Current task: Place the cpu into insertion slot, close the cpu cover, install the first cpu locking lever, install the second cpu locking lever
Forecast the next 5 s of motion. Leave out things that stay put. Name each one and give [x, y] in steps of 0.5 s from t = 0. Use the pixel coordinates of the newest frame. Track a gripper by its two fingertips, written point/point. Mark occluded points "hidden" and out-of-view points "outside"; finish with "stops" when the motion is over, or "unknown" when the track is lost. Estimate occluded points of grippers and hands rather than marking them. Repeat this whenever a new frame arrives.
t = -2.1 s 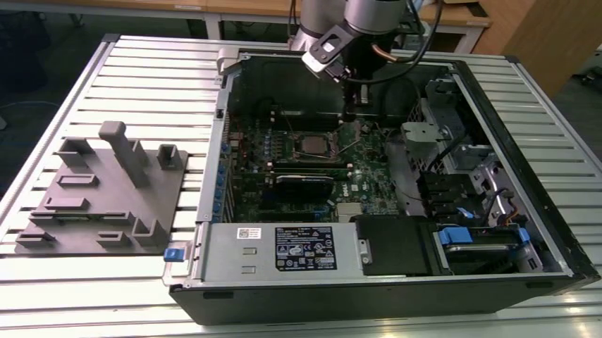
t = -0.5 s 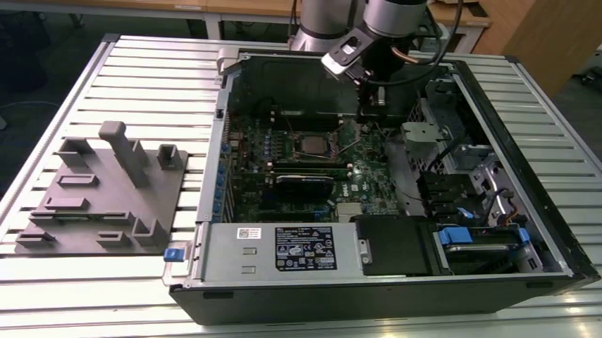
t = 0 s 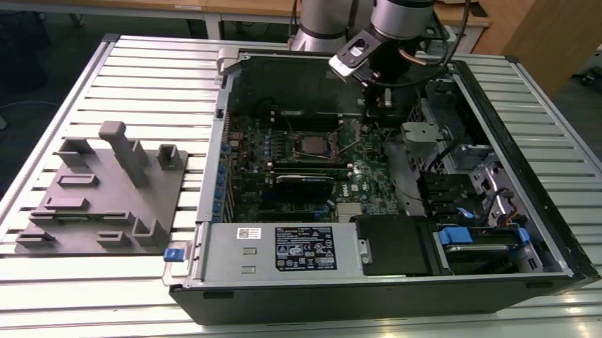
gripper: [364, 130]/[364, 130] [367, 132]/[367, 132] [366, 136]/[366, 136] [366, 137]/[366, 137] [365, 138]/[365, 138] [362, 138]/[362, 138] [358, 138]/[358, 138] [355, 138]/[355, 137] stops

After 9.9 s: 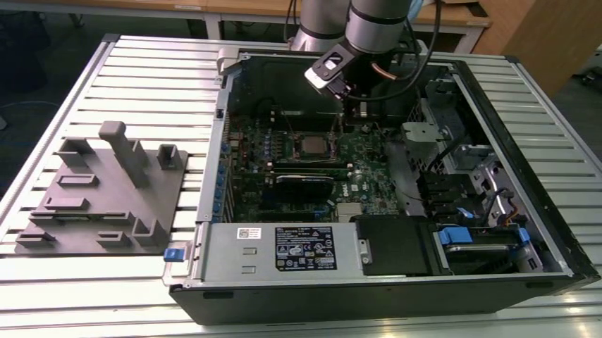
metal cpu socket cover: [336, 132] [335, 132] [334, 132] [333, 132] [331, 132] [329, 133] [326, 133] [324, 134] [321, 135] [319, 138] [317, 140]
gripper: [345, 138]/[345, 138] [343, 138]/[343, 138] [342, 138]/[342, 138] [339, 138]/[339, 138] [336, 138]/[336, 138] [334, 138]/[334, 138] [330, 139]/[330, 138] [323, 140]/[323, 140] [318, 143]/[318, 143] [313, 145]/[313, 145] [309, 148]/[309, 148]

